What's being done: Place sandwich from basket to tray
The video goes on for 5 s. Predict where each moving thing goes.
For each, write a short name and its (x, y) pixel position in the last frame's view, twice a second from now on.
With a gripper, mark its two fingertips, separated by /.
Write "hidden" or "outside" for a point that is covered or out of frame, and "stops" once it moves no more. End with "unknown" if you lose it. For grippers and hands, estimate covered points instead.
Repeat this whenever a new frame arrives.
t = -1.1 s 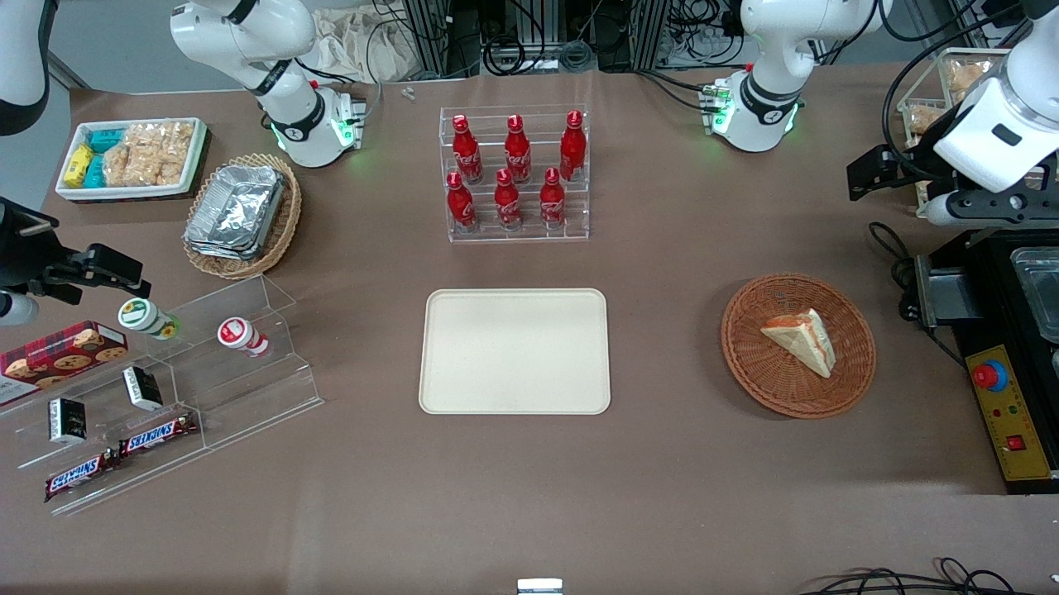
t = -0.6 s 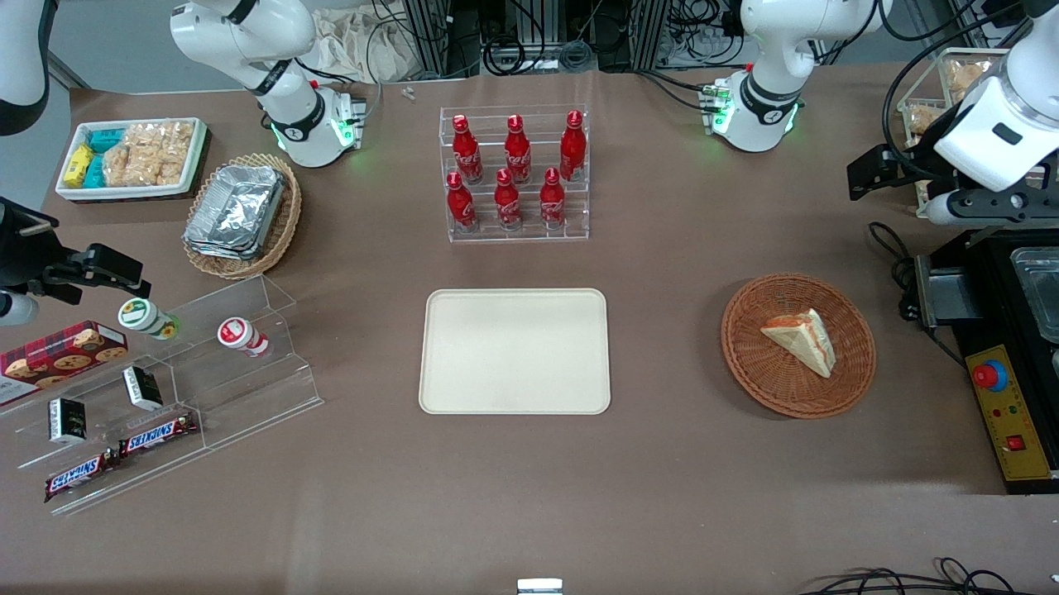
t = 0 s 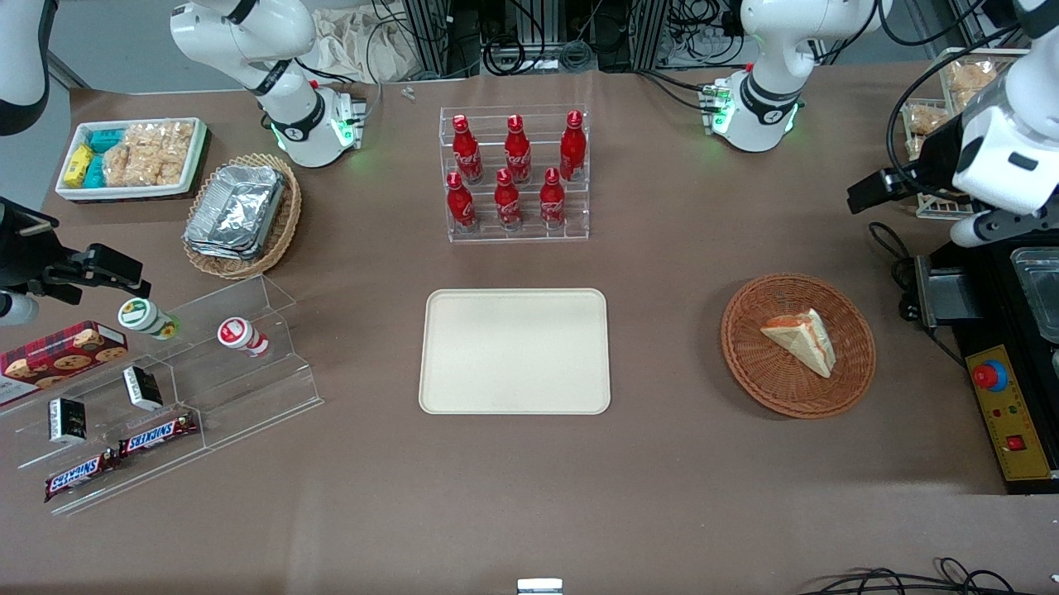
triangular sandwich: (803, 340) (803, 340) (803, 340) (803, 340) (803, 340) (803, 340) (803, 340) (816, 333) (838, 318) (844, 303) (813, 296)
gripper: (856, 217)/(919, 200) (845, 265)/(896, 238) (818, 308)/(855, 276) (807, 327)/(836, 295) (797, 348)/(821, 315) (800, 352)/(823, 319) (798, 347)/(817, 324) (810, 343)/(817, 335) (845, 307)/(853, 302) (841, 295)/(851, 293) (809, 287)/(820, 287)

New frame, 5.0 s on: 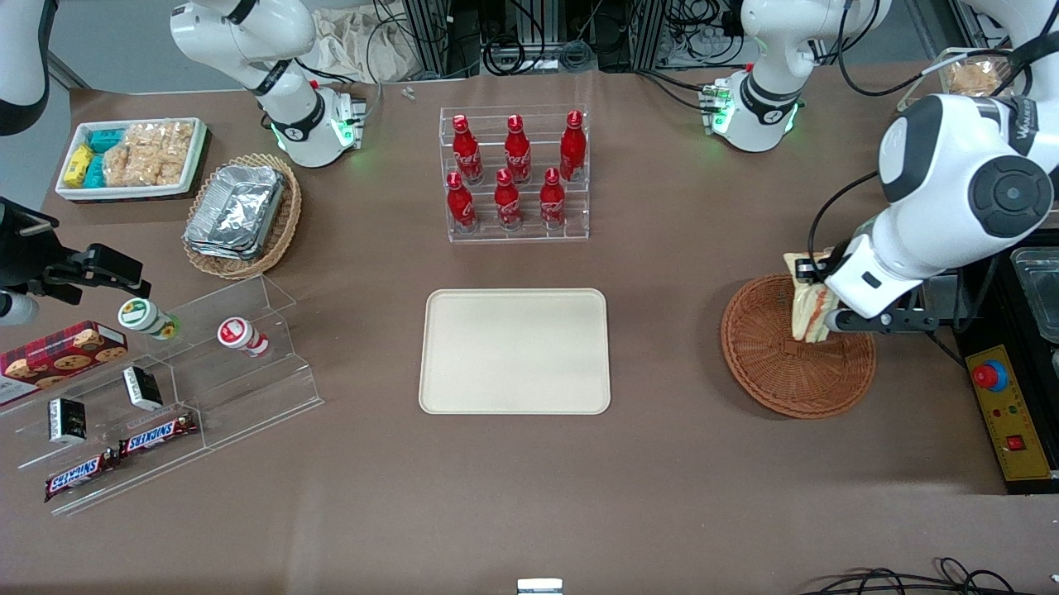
triangular sandwich: (811, 296) (760, 294) (690, 310) (619, 326) (586, 334) stops
gripper: (807, 286)/(817, 286) (755, 280)/(767, 280) (643, 305)/(654, 303) (585, 320)/(594, 319) (579, 328)/(588, 328) (576, 328)/(591, 327) (567, 343)/(613, 339) (614, 339)/(668, 331) (714, 286)/(777, 283) (792, 266)/(860, 263) (832, 216)/(901, 212)

